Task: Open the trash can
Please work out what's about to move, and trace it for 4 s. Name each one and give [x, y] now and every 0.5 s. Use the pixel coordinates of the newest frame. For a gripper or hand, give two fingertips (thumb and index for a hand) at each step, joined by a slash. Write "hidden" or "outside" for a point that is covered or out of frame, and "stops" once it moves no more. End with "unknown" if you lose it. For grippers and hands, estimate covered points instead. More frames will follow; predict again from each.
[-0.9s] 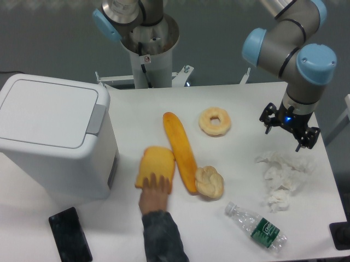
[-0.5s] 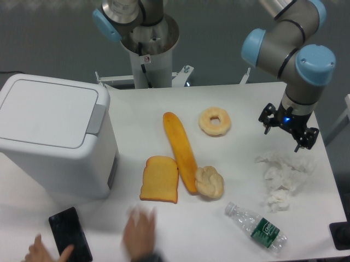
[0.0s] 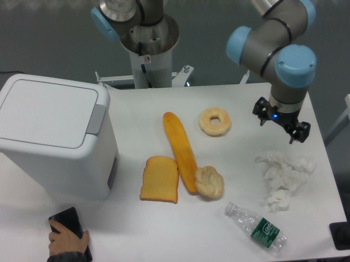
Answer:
white trash can lid: [47, 113] [47, 113] [47, 113] [47, 113] [47, 113] [44, 111] [31, 104] [18, 96] [8, 90]
hand on the left: [86, 232]/[51, 221] [90, 249]/[53, 236] outside outside outside outside outside outside outside
gripper: [292, 139]/[265, 123] [255, 142]/[227, 129] [183, 138]/[174, 135] [122, 131]/[121, 131] [89, 118]/[88, 117] [94, 120]/[92, 120] [99, 121]/[98, 121] [102, 121]/[100, 121] [166, 117]/[126, 109]

